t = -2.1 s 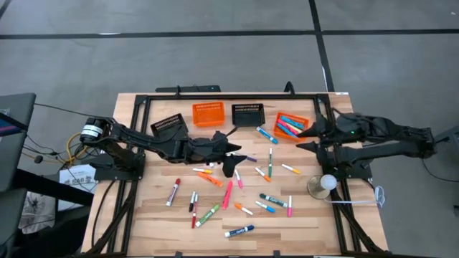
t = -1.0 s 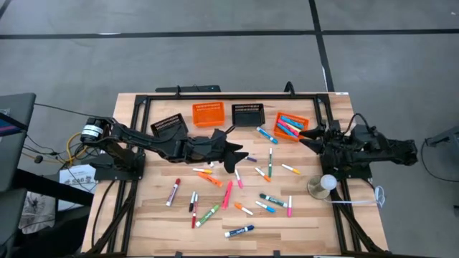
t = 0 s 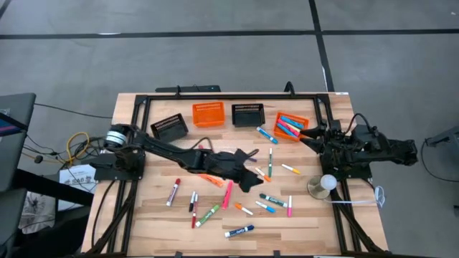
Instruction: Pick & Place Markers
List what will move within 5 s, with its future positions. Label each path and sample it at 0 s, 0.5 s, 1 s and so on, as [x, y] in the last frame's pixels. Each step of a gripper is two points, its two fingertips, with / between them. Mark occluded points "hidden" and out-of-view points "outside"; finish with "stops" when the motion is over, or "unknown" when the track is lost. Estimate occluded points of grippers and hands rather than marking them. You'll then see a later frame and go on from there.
robot's left gripper: [257, 176]/[263, 182] [245, 177]/[254, 179] [249, 168]/[258, 168] [245, 169]/[255, 170] [231, 180]/[242, 180] [225, 191]/[236, 190] [225, 190]/[236, 189] [223, 194]/[235, 194] [220, 195]/[232, 195] [213, 194]/[225, 195] [212, 194]/[223, 195]

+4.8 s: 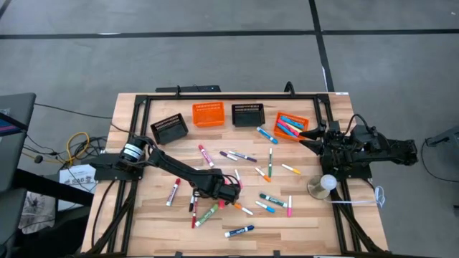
pink highlighter: [223, 193] [222, 193] [222, 193] [223, 192] [223, 189] [224, 185] [225, 181] [229, 173] [235, 163] [249, 148] [254, 144]
robot's left gripper: [211, 194]/[223, 195] [214, 193]/[226, 194] [215, 192]/[227, 193] [215, 192]/[227, 192] [222, 189]/[226, 189] [224, 184]/[228, 184] [225, 182]/[228, 182] [227, 180]/[230, 179] [234, 161]/[237, 161] [252, 144]/[255, 144] [255, 142]/[258, 142]
robot's right gripper: [299, 141]/[299, 135] [299, 141]/[299, 135] [299, 141]/[299, 135] [299, 141]/[299, 135] [299, 141]/[299, 135] [299, 141]/[299, 134] [299, 141]/[299, 134] [299, 141]/[299, 134] [299, 141]/[299, 135] [293, 147]/[292, 140] [279, 151]/[280, 144]

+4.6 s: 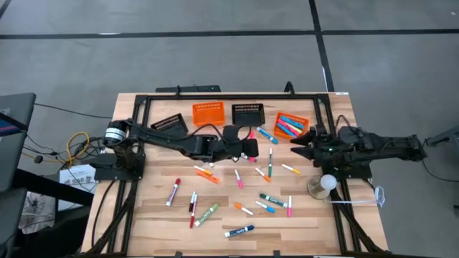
pink highlighter: [252, 145] [254, 144] [256, 143] [257, 142] [257, 140] [257, 141] [256, 141] [256, 141] [263, 136] [270, 132] [281, 125]
robot's left gripper: [253, 143]/[256, 143] [256, 142]/[259, 142] [258, 141]/[260, 141] [258, 138]/[260, 138] [258, 138]/[260, 138] [257, 137]/[260, 137] [257, 138]/[262, 138] [253, 139]/[262, 141] [229, 136]/[237, 137] [219, 137]/[226, 138] [218, 138]/[225, 138]
robot's right gripper: [290, 149]/[290, 142] [276, 152]/[277, 145] [266, 150]/[264, 145] [259, 149]/[258, 144] [253, 149]/[252, 144] [253, 147]/[252, 145] [252, 147]/[252, 146] [253, 147]/[253, 147] [259, 140]/[259, 139] [267, 138]/[267, 137] [282, 130]/[283, 129]

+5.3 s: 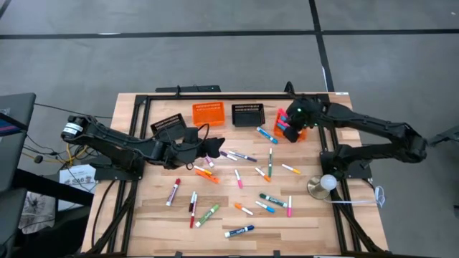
robot's left gripper: [218, 138]/[225, 138] [218, 138]/[225, 138] [218, 138]/[225, 139] [218, 138]/[225, 139] [218, 138]/[225, 139] [218, 137]/[225, 139] [218, 137]/[225, 139] [219, 137]/[226, 139] [225, 138]/[232, 141] [242, 153]/[250, 155] [242, 154]/[250, 157]
robot's right gripper: [288, 123]/[289, 121] [291, 125]/[292, 123] [294, 127]/[295, 124] [294, 128]/[296, 125] [293, 129]/[296, 123] [288, 123]/[291, 118] [293, 118]/[296, 113] [309, 117]/[311, 112] [326, 119]/[328, 115] [321, 123]/[322, 119] [321, 125]/[322, 121]

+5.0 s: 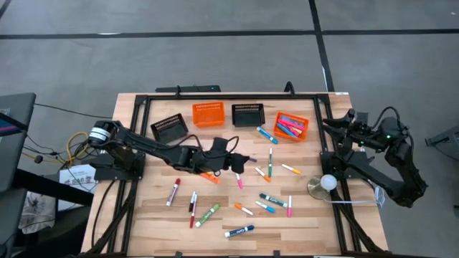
robot's left gripper: [242, 154]/[250, 157] [240, 148]/[247, 145] [227, 166]/[235, 161] [204, 186]/[213, 179] [210, 181]/[218, 173] [209, 183]/[217, 175] [205, 180]/[213, 173] [205, 182]/[213, 174] stops

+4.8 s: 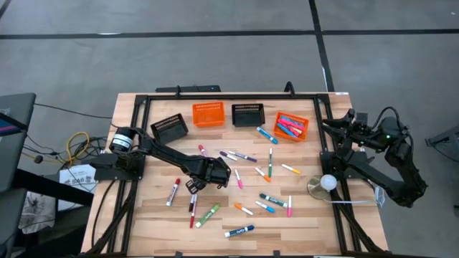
orange highlighter: hidden hidden hidden [207, 178] [205, 181] [207, 181] [214, 174] [228, 163] [245, 148] [252, 140] [254, 138]
robot's left gripper: [206, 182]/[215, 175] [206, 182]/[215, 176] [205, 183]/[214, 177] [207, 183]/[210, 181] [206, 188]/[209, 186] [207, 185]/[211, 183] [207, 182]/[211, 180] [230, 168]/[233, 166] [248, 150]/[250, 149] [257, 139]/[259, 139] [259, 136]/[261, 137]
robot's right gripper: [320, 126]/[321, 121] [320, 126]/[321, 121] [320, 126]/[321, 121] [320, 126]/[321, 121] [320, 126]/[321, 121] [320, 126]/[321, 121] [320, 126]/[321, 121] [319, 127]/[320, 122] [304, 134]/[303, 130] [289, 130]/[289, 124] [273, 133]/[270, 127]

